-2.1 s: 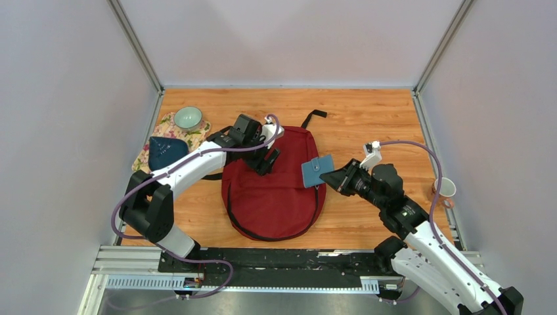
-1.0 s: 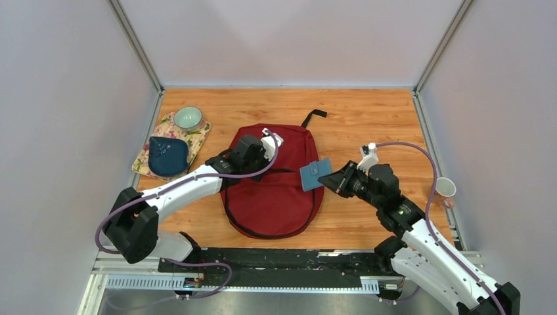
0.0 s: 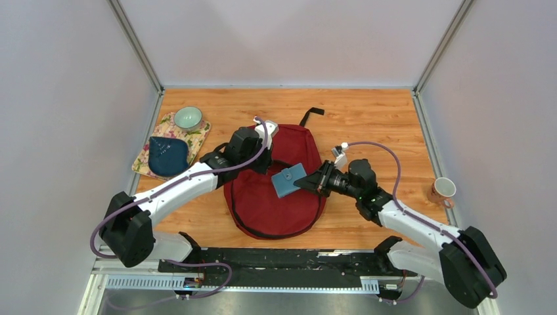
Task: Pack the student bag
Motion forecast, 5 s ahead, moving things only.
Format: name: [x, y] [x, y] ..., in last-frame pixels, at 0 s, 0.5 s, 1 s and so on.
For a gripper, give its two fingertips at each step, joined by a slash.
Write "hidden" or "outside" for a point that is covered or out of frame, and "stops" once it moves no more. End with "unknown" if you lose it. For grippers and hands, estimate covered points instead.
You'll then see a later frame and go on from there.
small blue wallet: [289, 180] [281, 180] [279, 177] [281, 172] [286, 166] [285, 162] [283, 160] [281, 158] [281, 157] [280, 156] hidden
robot's right gripper: [294, 183]/[294, 183] [282, 184]/[282, 184] [286, 174]/[286, 174] [288, 169]/[288, 169] [294, 163]/[294, 163] [291, 160]/[291, 160] [282, 158]/[282, 158] [276, 152]/[278, 155] [288, 158]/[293, 162] [286, 160]/[286, 160] [276, 148]/[277, 149]

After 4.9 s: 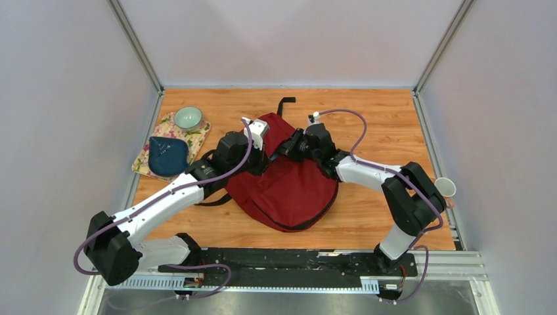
robot's left gripper: [271, 161]/[271, 161] [272, 164]/[272, 164] [271, 164]/[271, 164] [273, 168]/[273, 168] [270, 165]/[270, 165] [268, 162]/[268, 162] [267, 162]/[267, 162] [267, 163]/[267, 163] [268, 165]/[268, 165] [274, 171]/[275, 171] [269, 174]/[276, 176]
robot's right gripper: [275, 148]/[276, 148] [286, 153]/[292, 156] [279, 158]/[289, 161] [282, 161]/[293, 164] [278, 161]/[290, 165] [273, 158]/[286, 162] [277, 159]/[285, 161] [282, 160]/[285, 160] [286, 163]/[286, 163] [294, 160]/[306, 162] [292, 147]/[304, 151]

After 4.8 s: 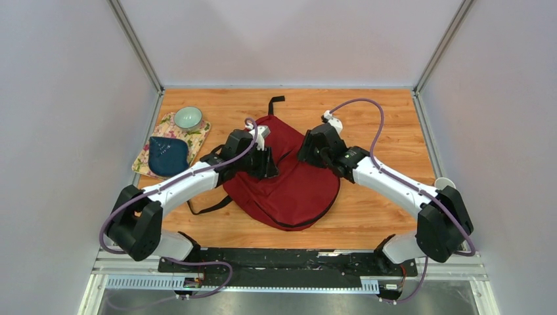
robot's left gripper: [272, 172]/[279, 173] [268, 177]/[276, 179] [271, 185]/[274, 186] [277, 191]/[277, 191] [272, 173]/[273, 173] [251, 179]/[262, 183] [241, 191]/[253, 189] [244, 189]/[256, 185] [246, 189]/[257, 185] stops
robot's right gripper: [298, 155]/[310, 158] [290, 147]/[301, 150] [302, 152]/[302, 152] [306, 151]/[306, 151] [307, 158]/[309, 159] [291, 153]/[296, 154] [267, 167]/[273, 167] [267, 180]/[274, 179] [265, 178]/[273, 177] stops

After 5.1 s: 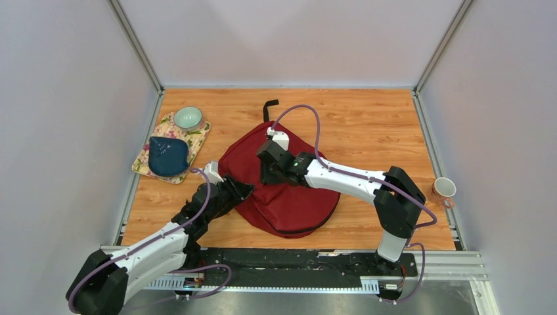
robot's right gripper: [262, 177]/[271, 177] [264, 179]/[272, 179] [268, 179]/[269, 179] [264, 178]/[264, 178] [257, 174]/[257, 174] [257, 177]/[264, 175] [261, 183]/[267, 180] [259, 184]/[266, 181] stops

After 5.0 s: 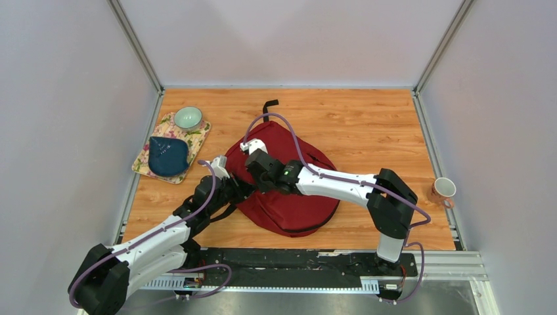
red backpack: [281, 179] [281, 180] [279, 181] [278, 182] [284, 182] [293, 180] [296, 178] [295, 177] [297, 175] stops
robot's left gripper: [256, 186]/[256, 186] [253, 188]/[253, 188] [248, 190]/[248, 190] [245, 190]/[245, 190] [250, 189]/[250, 189] [268, 161]/[268, 161] [243, 170]/[257, 170] [242, 192]/[255, 189] [257, 190]/[270, 187] [258, 176]/[272, 174] [226, 172]/[243, 170]
robot's right gripper: [262, 181]/[262, 181] [268, 173]/[268, 173] [284, 162]/[284, 162] [302, 150]/[302, 150] [310, 154]/[310, 154] [322, 160]/[322, 160] [326, 158]/[341, 161] [335, 170]/[350, 175] [320, 188]/[331, 194] [315, 190]/[328, 193] [338, 165]/[354, 168]

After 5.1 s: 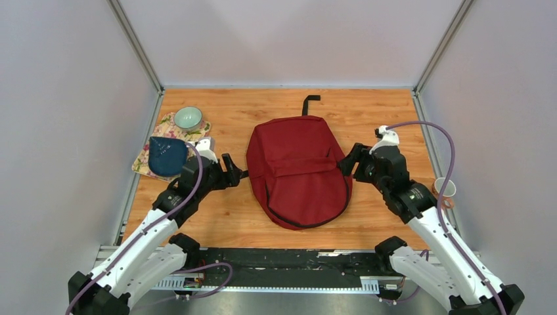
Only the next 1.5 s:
robot's left gripper: [223, 173]/[240, 171] [207, 174]/[226, 170] [200, 175]/[219, 170] [203, 168]/[221, 165]
robot's right gripper: [341, 162]/[358, 165] [333, 133]/[356, 135] [338, 143]/[364, 146] [357, 154]/[382, 160]

